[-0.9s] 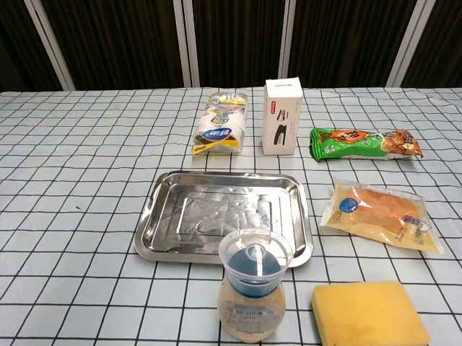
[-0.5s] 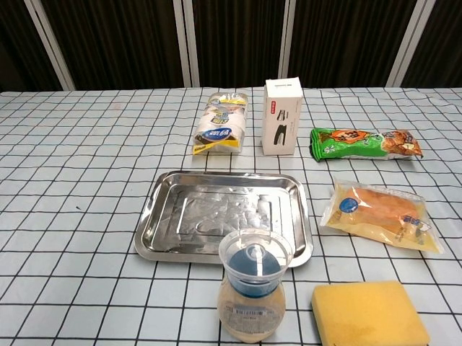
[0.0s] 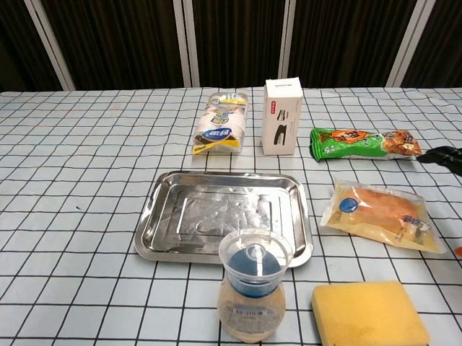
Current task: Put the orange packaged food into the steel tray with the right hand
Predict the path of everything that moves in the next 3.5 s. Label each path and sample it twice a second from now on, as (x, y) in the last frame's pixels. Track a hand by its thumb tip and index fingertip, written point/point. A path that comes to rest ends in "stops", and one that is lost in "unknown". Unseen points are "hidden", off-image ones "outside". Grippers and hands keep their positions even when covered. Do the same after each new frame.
orange packaged bread: (380, 216) (380, 216) (374, 217) (333, 198) (237, 196) (200, 212) stops
right robot hand: (456, 252)/(418, 159) (397, 250)/(363, 170) (376, 240)/(354, 182) (335, 214)/(319, 166) (245, 213)/(229, 164) (230, 217)/(198, 139) (299, 179)/(267, 96) outside

